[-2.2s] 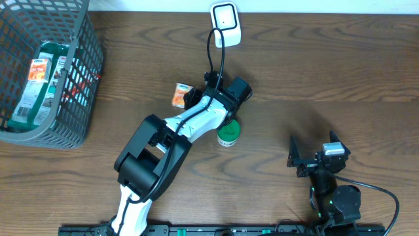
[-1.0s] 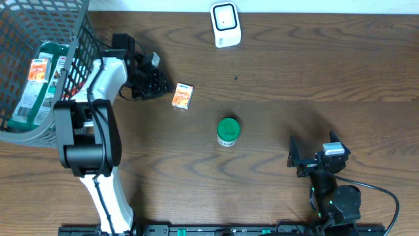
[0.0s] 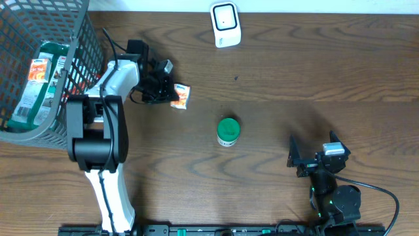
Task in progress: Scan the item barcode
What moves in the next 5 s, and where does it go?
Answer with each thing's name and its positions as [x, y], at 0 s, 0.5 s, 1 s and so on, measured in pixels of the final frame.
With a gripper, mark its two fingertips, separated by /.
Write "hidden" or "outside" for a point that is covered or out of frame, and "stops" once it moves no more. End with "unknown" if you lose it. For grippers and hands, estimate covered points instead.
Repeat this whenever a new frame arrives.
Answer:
small orange tissue pack: [180, 96] [177, 96] [173, 96] stops
robot's left gripper: [174, 98]/[175, 98] [165, 81]/[167, 81] [170, 94]/[171, 95] [166, 97]/[173, 99] [168, 96]/[179, 98] [97, 52]/[118, 42] [13, 77]/[29, 57] [51, 95]/[63, 79] [59, 96]/[70, 81] [53, 94]/[74, 75] [48, 86]/[74, 79]

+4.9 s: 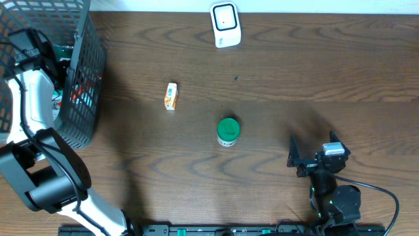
red stick sachet: [81, 89] [77, 91] [72, 92] [71, 93] [71, 93] [71, 93] [71, 93] [72, 98] [31, 58] [85, 72] [148, 87]
robot's left gripper: [46, 86]/[75, 76] [67, 93]/[84, 91] [64, 93]/[71, 91] [53, 97]/[69, 87] [56, 97]/[73, 88] [58, 98]/[75, 88] [53, 90]/[74, 79] [69, 95]/[75, 92] [37, 62]/[39, 61] [68, 65]/[70, 64] [154, 95]/[156, 94]

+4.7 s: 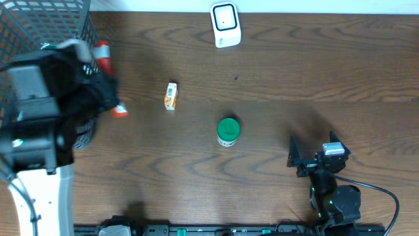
red stick sachet: [109, 79] [182, 94] [198, 102] [206, 109] [210, 112] stops
light teal wipes packet: hidden [82, 87] [82, 87] [82, 87] [82, 87] [82, 87] [82, 87] [82, 87] [80, 79] [49, 47] [103, 62]
robot's left gripper: [114, 81]/[116, 80] [187, 99]/[189, 99] [209, 105]/[211, 105] [192, 103]/[212, 101] [82, 44]/[110, 31] [18, 73]/[38, 54] [52, 89]/[71, 73] [73, 95]/[90, 81] [78, 82]/[78, 81] [19, 42]/[20, 41] [105, 72]/[106, 71]

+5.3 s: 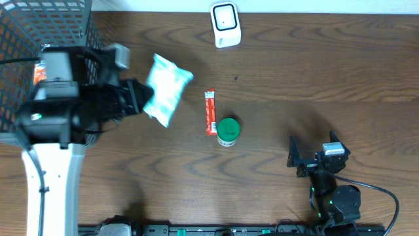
light teal wipes packet: [167, 90] [189, 117] [183, 132] [184, 137] [190, 138] stops
robot's left gripper: [153, 95]/[154, 95] [175, 119]/[176, 119] [172, 135]/[172, 134] [172, 140]/[173, 139] [178, 140]/[189, 136] [168, 133]/[185, 128] [80, 54]/[108, 43] [2, 46]/[27, 30] [12, 68]/[36, 57] [33, 83]/[52, 73] [36, 78]/[54, 70]

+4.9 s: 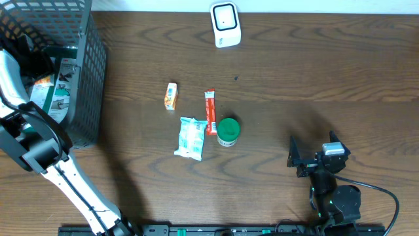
small orange tissue pack: [44, 74] [44, 74] hidden hidden [62, 68] [62, 67] [61, 67] [62, 65] hidden hidden hidden
robot's left gripper: [38, 78]/[56, 69] [37, 73]/[57, 66] [35, 79]/[56, 74] [46, 78]/[65, 72] [48, 72]/[66, 61] [45, 71]/[59, 56] [50, 76]/[62, 62] [56, 69]/[58, 66] [1, 37]/[4, 34] [102, 72]/[106, 70] [142, 116]/[146, 115]

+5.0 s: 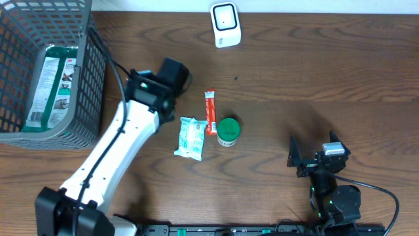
small orange tissue pack: hidden [153, 119] [155, 125] [152, 128] [149, 131] [149, 131] [150, 132] [153, 131] stops
robot's left gripper: [142, 116]/[146, 115] [152, 126]/[155, 125] [153, 129]/[157, 129] [152, 130]/[160, 130] [159, 128]/[168, 128] [133, 121]/[141, 116] [139, 136]/[147, 132] [142, 134]/[149, 130] [144, 131]/[151, 127] [148, 130]/[149, 129] [143, 125]/[144, 125]

